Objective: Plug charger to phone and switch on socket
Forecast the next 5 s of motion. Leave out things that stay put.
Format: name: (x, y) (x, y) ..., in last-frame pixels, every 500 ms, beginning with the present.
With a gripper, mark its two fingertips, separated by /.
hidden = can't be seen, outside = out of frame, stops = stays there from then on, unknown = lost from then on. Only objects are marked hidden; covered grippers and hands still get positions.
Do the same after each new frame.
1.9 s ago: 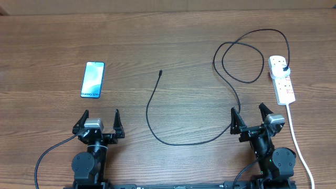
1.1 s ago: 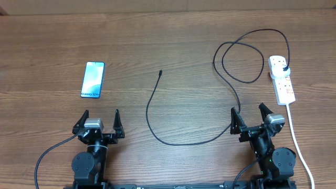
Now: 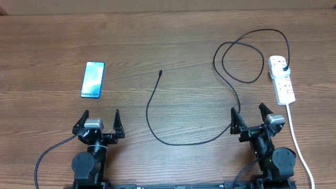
robot's left gripper: (89, 111)/(117, 111) (89, 111)/(117, 111) (88, 111)/(117, 110) (88, 110)/(116, 110) (84, 108)/(114, 107) (82, 107)/(112, 107) (81, 101)/(111, 100) (76, 79)/(108, 79) (84, 57)/(115, 59) (92, 64)/(119, 66) (88, 72)/(113, 73)

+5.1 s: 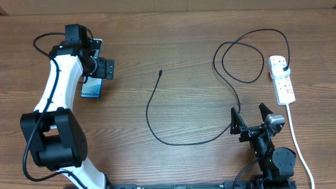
blue-screen smartphone: (93, 80) (93, 80) (93, 80) (93, 80) (93, 80) (93, 80) (94, 83) (109, 88) (127, 85) (130, 83) (131, 80)
robot's left gripper: (87, 72)/(111, 73) (87, 76)/(110, 78) (88, 76)/(110, 78) (83, 73)/(106, 76) (83, 78)/(105, 79) (85, 80)/(104, 81) (88, 86)/(104, 82) (103, 90)/(119, 86) (122, 87)/(138, 86) stops

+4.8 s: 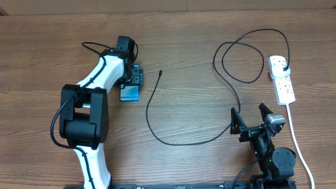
blue-screen smartphone: (130, 83) (131, 76) (135, 69) (149, 66) (158, 68) (161, 68) (163, 67) (166, 66) (169, 64) stops
robot's left gripper: (122, 84)/(139, 83) (122, 84)/(139, 84) (126, 69)/(143, 68) (146, 69)/(161, 61) (156, 74)/(168, 60) (154, 74)/(165, 59) (160, 72)/(169, 55) (164, 70)/(171, 53) (166, 69)/(173, 50) stops

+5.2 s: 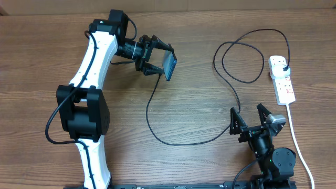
blue-screen smartphone: (169, 64) (157, 67) (153, 67) (153, 67) (154, 68) (159, 71) (163, 73) (169, 75) (170, 76) stops
robot's left gripper: (166, 69)/(173, 50) (155, 74)/(165, 58) (150, 74)/(161, 60) (150, 75)/(161, 60) (152, 76)/(163, 61) (155, 78)/(167, 64) (161, 80)/(173, 66) (167, 83)/(180, 69) stops
robot's right gripper: (233, 109)/(258, 105) (226, 113)/(244, 108) (222, 105)/(237, 102) (205, 77)/(215, 81) (192, 81)/(202, 89) (181, 79)/(193, 84) (176, 80)/(188, 87) (181, 79)/(190, 85) (177, 82)/(185, 87) (177, 79)/(182, 83) (176, 80)/(179, 83)

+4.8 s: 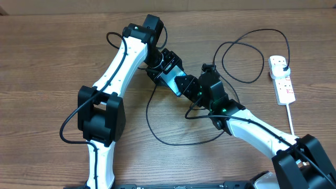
blue-screen smartphone: (171, 77) (171, 77) (173, 76) (182, 74) (197, 55) (208, 40) (203, 41) (202, 39) stops
robot's left gripper: (169, 83)/(181, 70) (169, 83)/(181, 70) (167, 85)/(183, 68) (170, 72)/(187, 55) (189, 53)/(200, 41) (195, 42)/(202, 26) (197, 41)/(201, 25) (202, 39)/(205, 32) (203, 37)/(205, 32) stops
robot's right gripper: (177, 79)/(181, 82) (178, 81)/(178, 82) (179, 80)/(179, 80) (185, 77)/(185, 77) (214, 54)/(214, 54) (208, 47)/(208, 47) (204, 48)/(204, 48) stops

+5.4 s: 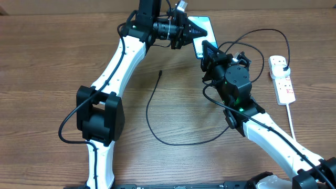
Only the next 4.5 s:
blue-screen smartphone: (203, 37) (203, 38) (201, 41) (195, 46) (171, 50) (147, 54) (130, 55) (118, 53) (123, 55) (124, 56)
robot's left gripper: (206, 34)/(206, 34) (205, 34)/(206, 34) (203, 38)/(203, 37) (197, 42)/(197, 41) (169, 36)/(169, 36) (147, 50)/(147, 50) (136, 53)/(136, 53) (120, 48)/(120, 48) (124, 50)/(124, 50) (127, 51)/(127, 51)
robot's right gripper: (203, 46)/(203, 46) (203, 46)/(203, 47) (201, 50)/(200, 55) (196, 57)/(196, 64) (186, 69)/(191, 79) (179, 88)/(192, 96) (181, 94)/(194, 98) (174, 75)/(185, 79) (171, 72)/(182, 76) (162, 72)/(171, 75)

